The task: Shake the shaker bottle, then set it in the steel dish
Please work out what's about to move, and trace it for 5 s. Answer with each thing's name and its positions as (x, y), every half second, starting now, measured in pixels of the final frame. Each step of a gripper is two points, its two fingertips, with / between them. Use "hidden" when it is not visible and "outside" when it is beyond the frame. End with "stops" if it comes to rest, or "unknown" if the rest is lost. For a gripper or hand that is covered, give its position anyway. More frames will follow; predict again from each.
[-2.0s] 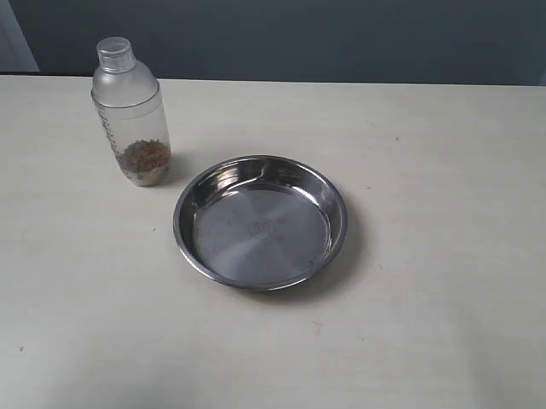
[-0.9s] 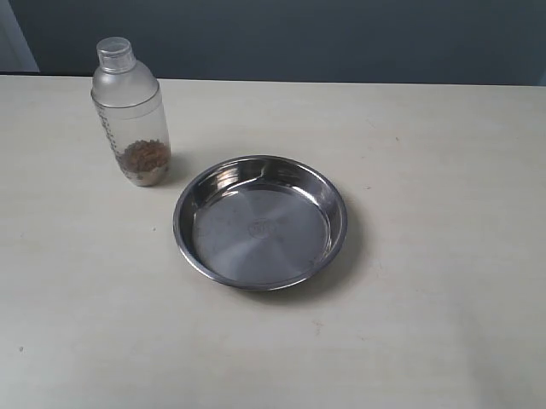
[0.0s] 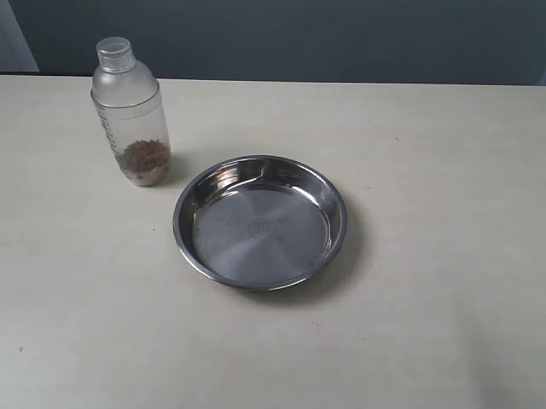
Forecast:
clear shaker bottle: (131, 114) (131, 114) (131, 114) (131, 114) (131, 114) (141, 107) stops
robot's left gripper: outside outside outside outside/(145, 5) (108, 30)/(168, 41) (132, 58)/(186, 76) (137, 86)/(189, 105) (136, 91)/(188, 109) (141, 107)/(191, 124) (134, 99)/(186, 112) (140, 100)/(184, 111)

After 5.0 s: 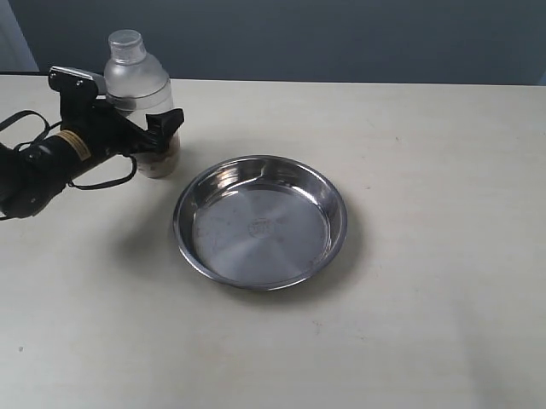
clear shaker bottle: (142, 105) (187, 97) (232, 89) (232, 106) (221, 84) (214, 54) (231, 91) (242, 71) (229, 26) (223, 79) (237, 65)
robot's left gripper: (140, 100)/(184, 111) (142, 37)/(188, 53) (243, 71)/(289, 119) (185, 88)/(248, 106) (220, 94)/(284, 124) (199, 43)/(273, 58) (252, 84)/(323, 121) (219, 104)/(287, 125) outside/(312, 26) (202, 9)/(285, 26) (228, 89)/(299, 125)

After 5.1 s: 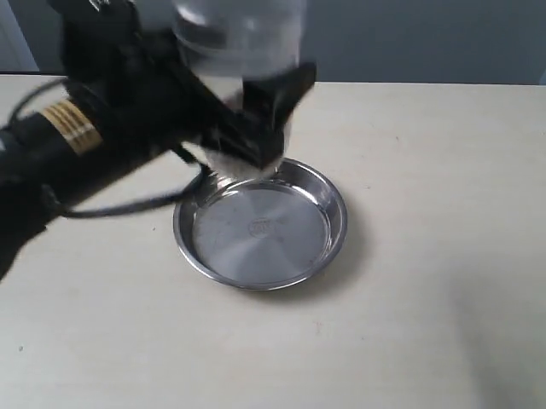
clear shaker bottle: (241, 58) (226, 33) (220, 66) (197, 106) (208, 115) (219, 123) (234, 119) (246, 88) (246, 51) (236, 76) (232, 94)
robot's left gripper: (225, 17)/(309, 54) (206, 61)/(282, 87) (197, 24)/(280, 49) (184, 101)/(254, 116) (183, 106)/(252, 124) (202, 121)/(268, 143) (218, 111)/(283, 145) (194, 14)/(275, 28) outside/(302, 14) outside/(316, 33) outside/(324, 14)

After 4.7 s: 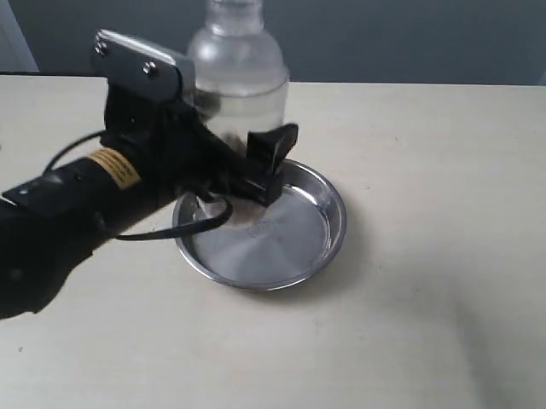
clear shaker bottle: (236, 111) (229, 83) (238, 92) (245, 94) (244, 67) (240, 70) (238, 90) (239, 75) (222, 120) (214, 123) (234, 113)
robot's left gripper: (224, 77)/(299, 108) (217, 61)/(294, 83) (237, 78)/(310, 113) outside/(321, 14) outside outside outside (206, 3)/(293, 33) (189, 25)/(273, 52) (182, 6)/(270, 28) (203, 83)/(278, 106)

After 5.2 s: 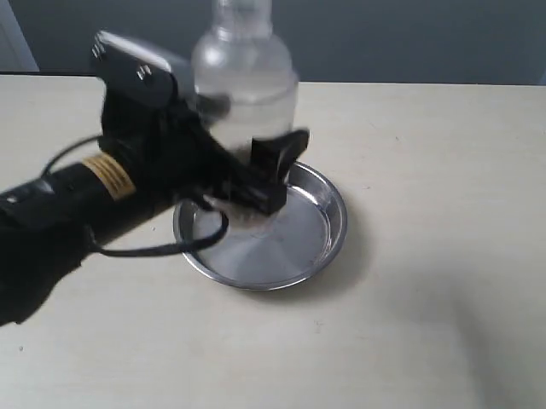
clear shaker bottle: (245, 111) (216, 19) (230, 104) (240, 136) (238, 131) (154, 77) (204, 94) (200, 60) (227, 27) (221, 94) (239, 146)
robot's left gripper: (233, 83)/(308, 116) outside (219, 74)/(292, 101) (229, 117)/(296, 149) (218, 112)/(287, 151) (140, 71)/(215, 76) (167, 88)/(239, 99) (212, 74)/(285, 108) (194, 4)/(280, 26) (204, 60)/(281, 85) (225, 143)/(288, 163)

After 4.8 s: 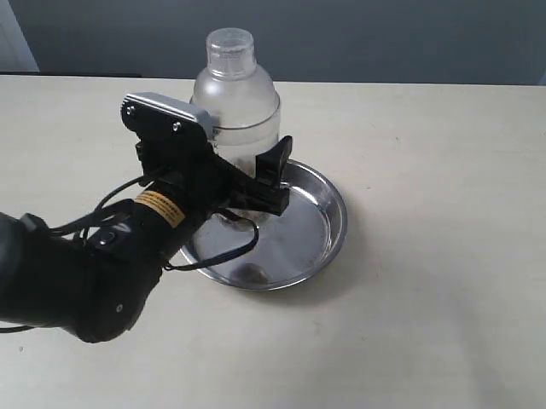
clear shaker bottle: (237, 130) (241, 170) (250, 168) (253, 166) (262, 170) (271, 173) stops
robot's left gripper: (224, 118)/(290, 138) (225, 153)/(286, 171) (244, 144)/(302, 165) (240, 152)/(297, 169) (254, 155)/(311, 177) (251, 150)/(318, 177) (252, 129)/(321, 158) (248, 81)/(325, 115) (261, 25)/(269, 30) outside outside

